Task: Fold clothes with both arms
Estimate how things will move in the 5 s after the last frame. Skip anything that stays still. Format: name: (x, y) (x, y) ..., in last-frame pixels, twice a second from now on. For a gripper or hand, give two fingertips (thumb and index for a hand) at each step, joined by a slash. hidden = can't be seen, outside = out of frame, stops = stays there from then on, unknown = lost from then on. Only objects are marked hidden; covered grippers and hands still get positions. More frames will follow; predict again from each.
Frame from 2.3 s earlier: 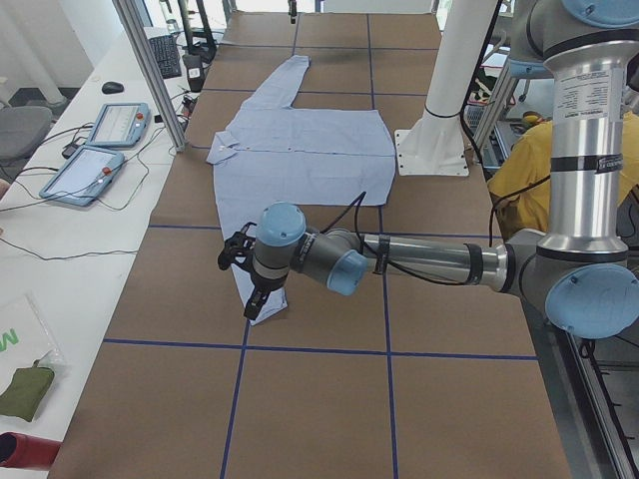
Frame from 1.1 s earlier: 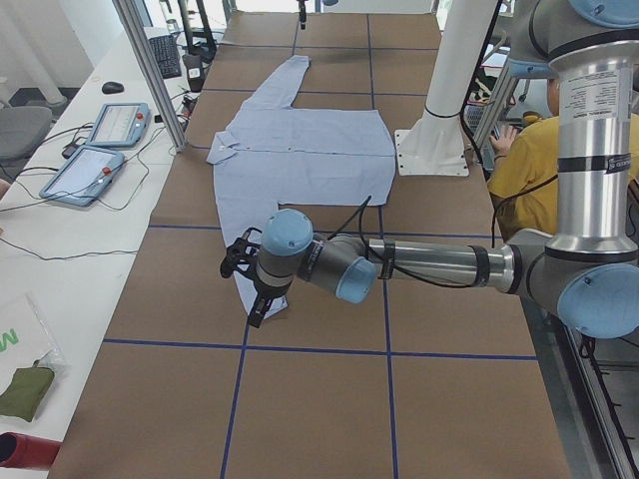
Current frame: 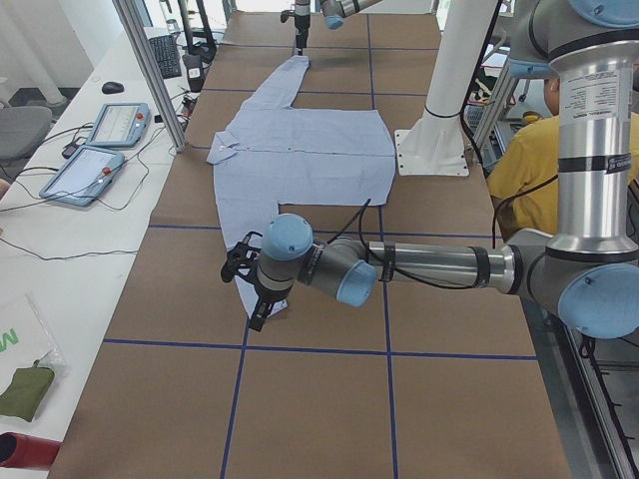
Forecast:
robot's right gripper: (302, 59)/(306, 52) (300, 61)/(307, 55) (302, 61)/(308, 56) (305, 62)/(310, 57) (308, 60)/(308, 60) (301, 58)/(301, 58) (276, 68)/(276, 68) (263, 100)/(263, 100) (253, 133)/(253, 133) (258, 147)/(258, 147) (260, 155)/(267, 152)

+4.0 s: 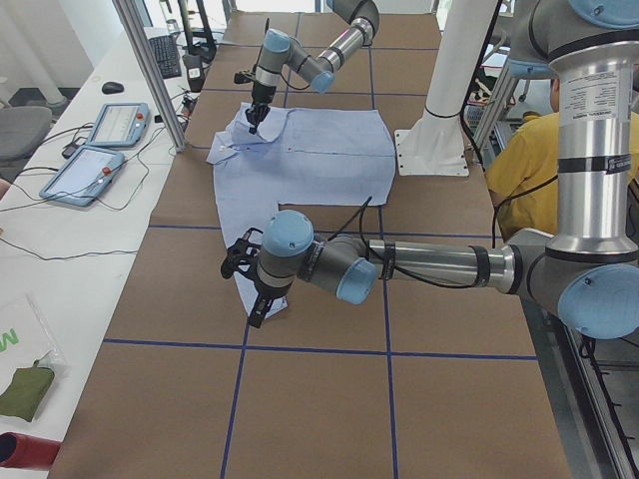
robot's left gripper: (257, 320)/(273, 288) (258, 319)/(273, 287) (258, 318)/(274, 287) (251, 324)/(263, 292) (257, 319)/(260, 288) (266, 311)/(264, 287) (271, 313)/(269, 294) (275, 313)/(273, 299) (273, 300)/(273, 300) (243, 225)/(243, 225) (259, 139)/(259, 139)
robot's right gripper: (253, 133)/(253, 133) (258, 148)/(258, 148) (260, 155)/(267, 152) (257, 145)/(270, 140) (268, 114)/(281, 112) (269, 100)/(282, 99) (268, 98)/(280, 97) (267, 97)/(280, 95) (267, 95)/(280, 94) (261, 84)/(274, 83) (257, 54)/(268, 52)

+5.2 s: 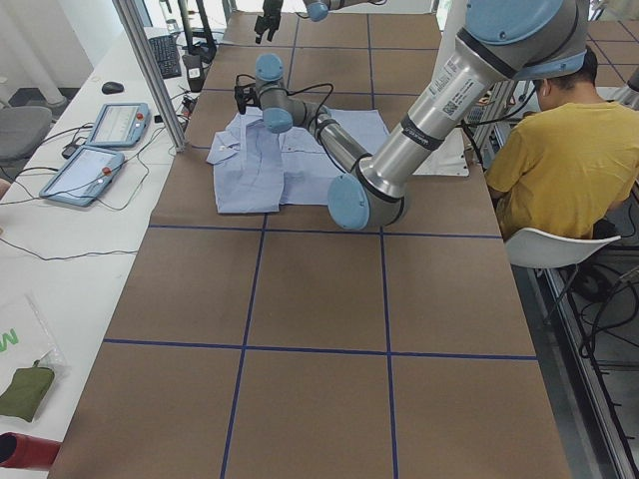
robot's left gripper: (267, 121)/(267, 121) (279, 100)/(279, 100) (288, 100)/(288, 99) (292, 101)/(289, 85) (304, 109)/(301, 86) (308, 123)/(305, 100) (306, 127)/(303, 104) (305, 129)/(303, 106) (305, 129)/(303, 107) (306, 130)/(303, 107) (309, 148)/(305, 125)
robot's right gripper: (259, 46)/(270, 44) (264, 41)/(273, 37) (264, 41)/(273, 37) (267, 44)/(277, 41) (293, 80)/(305, 77) (344, 107)/(356, 103) (365, 115)/(377, 110) (369, 115)/(379, 110) (370, 115)/(378, 111) stops

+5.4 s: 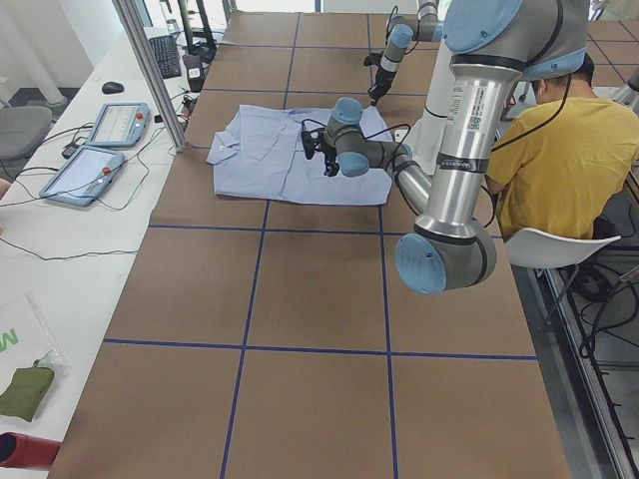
light blue shirt: (302, 155) (302, 155) (302, 155) (302, 155) (302, 155) (302, 155) (302, 155) (302, 153) (302, 150) (295, 149) (286, 150)
robot's left gripper: (326, 174)/(320, 152) (351, 194)/(345, 175) (374, 199)/(367, 184) (381, 205)/(374, 191) (385, 205)/(379, 193) (384, 202)/(381, 197) (383, 204)/(382, 203) (383, 202)/(383, 202) (387, 182)/(387, 182) (378, 156)/(378, 156) (334, 143)/(333, 142)
robot's right gripper: (374, 107)/(374, 107) (373, 105)/(374, 105) (374, 105)/(374, 105) (374, 105)/(374, 105) (374, 105)/(374, 105) (374, 105)/(374, 105) (374, 105)/(374, 105) (374, 105)/(374, 105) (375, 99)/(376, 99) (367, 86)/(367, 86) (339, 72)/(339, 72)

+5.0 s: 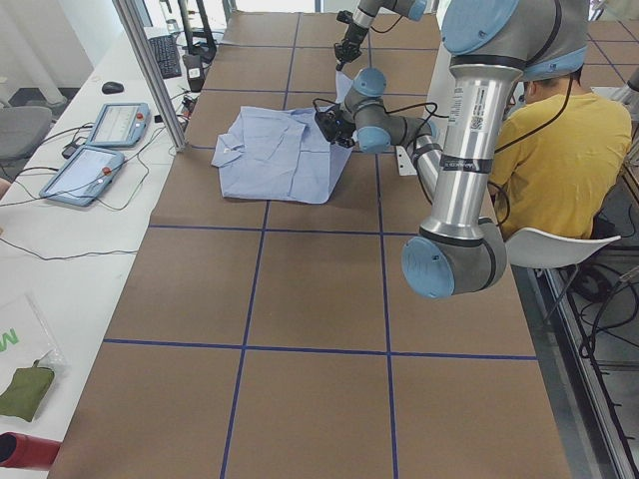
light blue shirt: (286, 150) (279, 150) (273, 151) (272, 151) (271, 151) stops
robot's left gripper: (332, 143)/(332, 142) (308, 142)/(308, 142) (300, 145)/(300, 145) (274, 158)/(274, 158) (249, 170)/(249, 170) (233, 180)/(233, 180) (226, 192)/(225, 190) (228, 198)/(221, 181) (232, 191)/(224, 169) stops
robot's right gripper: (338, 72)/(338, 72) (308, 64)/(308, 64) (291, 65)/(292, 65) (281, 73)/(281, 73) (268, 83)/(268, 83) (259, 94)/(259, 94) (251, 99)/(253, 100) (240, 91)/(257, 97) (261, 93)/(278, 99) (290, 100)/(306, 104) (302, 103)/(318, 106)

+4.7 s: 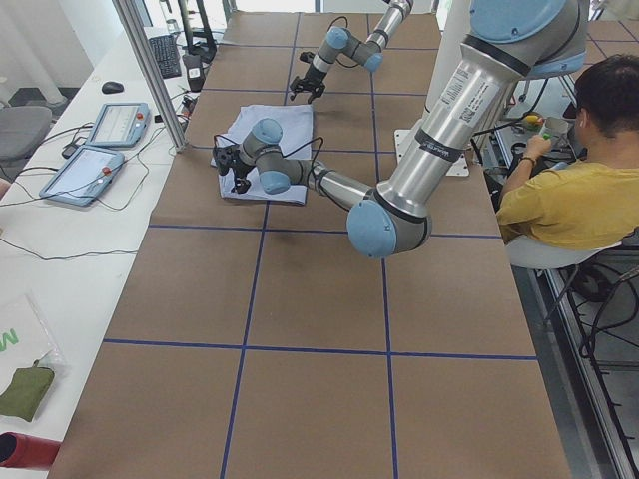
light blue shirt: (268, 155) (268, 155) (268, 155) (268, 155) (269, 153) (282, 149) (310, 141) (334, 135) stops
hand on the left: (549, 141)/(543, 135) (546, 137)/(540, 132) (542, 134)/(536, 129) (544, 135)/(538, 129) (533, 154)/(527, 148) (522, 173)/(514, 167) (522, 173)/(515, 168) (523, 174)/(515, 169) (522, 176)/(512, 173) stops
robot's left gripper: (233, 190)/(226, 167) (234, 191)/(226, 168) (234, 191)/(226, 168) (234, 191)/(226, 168) (234, 191)/(226, 169) (234, 191)/(227, 168) (244, 180)/(237, 157) (277, 178)/(269, 155) (312, 182)/(301, 161) (329, 190)/(318, 171) (330, 191)/(321, 176)
robot's right gripper: (296, 102)/(312, 104) (304, 106)/(319, 107) (304, 108)/(318, 110) (305, 109)/(314, 110) (309, 107)/(309, 107) (324, 97)/(324, 97) (364, 99)/(365, 99) (393, 99)/(395, 97) (372, 95)/(384, 90) (335, 91)/(350, 87) (325, 93)/(340, 88)

